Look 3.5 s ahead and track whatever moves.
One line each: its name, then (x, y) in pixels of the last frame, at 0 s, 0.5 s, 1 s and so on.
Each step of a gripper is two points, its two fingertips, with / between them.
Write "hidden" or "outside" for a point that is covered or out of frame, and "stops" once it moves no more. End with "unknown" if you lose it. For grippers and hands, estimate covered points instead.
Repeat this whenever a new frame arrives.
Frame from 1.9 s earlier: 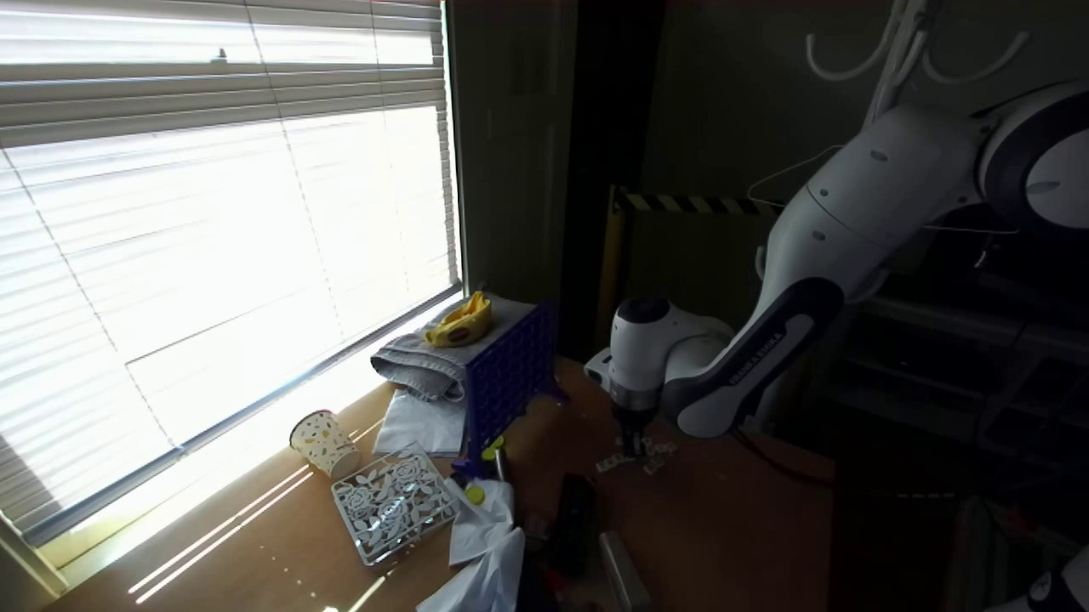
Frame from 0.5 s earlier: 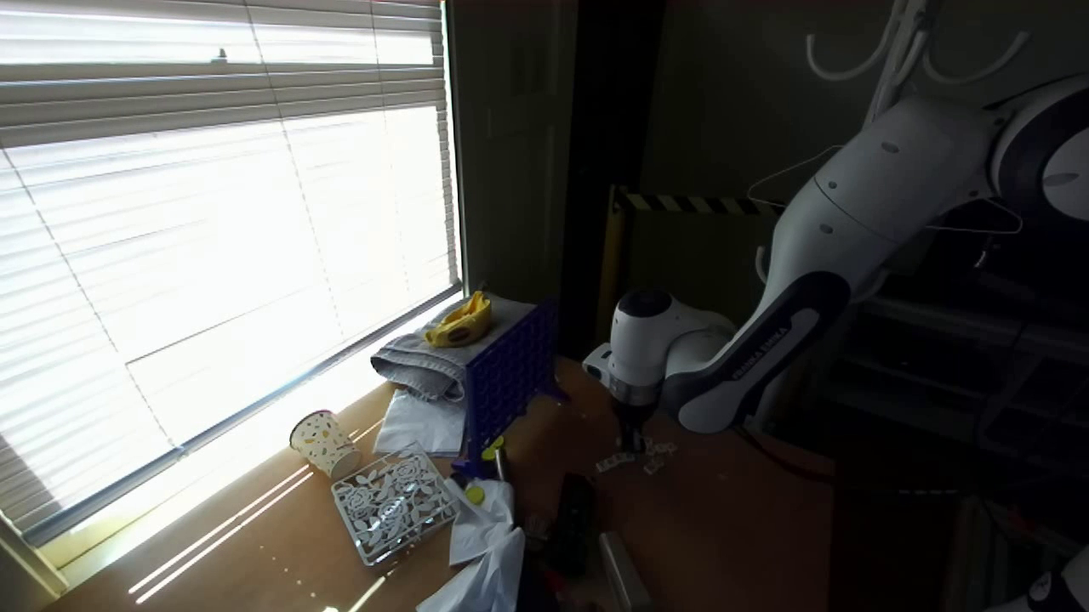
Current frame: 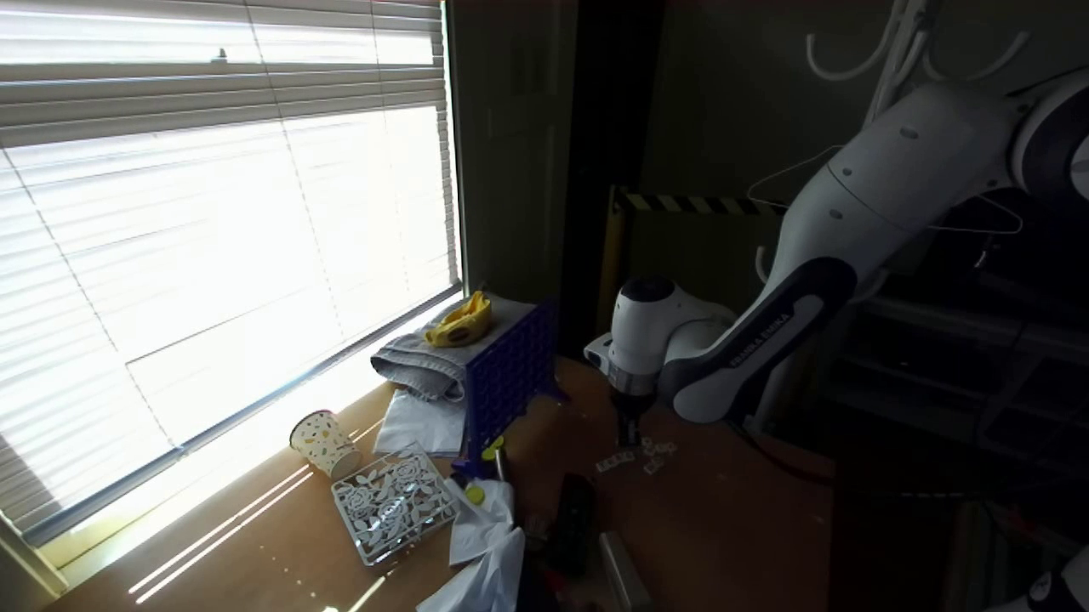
gripper: (622, 444)/(622, 444) (614, 442)/(614, 442) (613, 437)/(613, 437) (620, 437)/(620, 437) (627, 440)/(627, 441) (634, 441)/(633, 442) (649, 429)/(630, 441) (667, 414)/(631, 431)

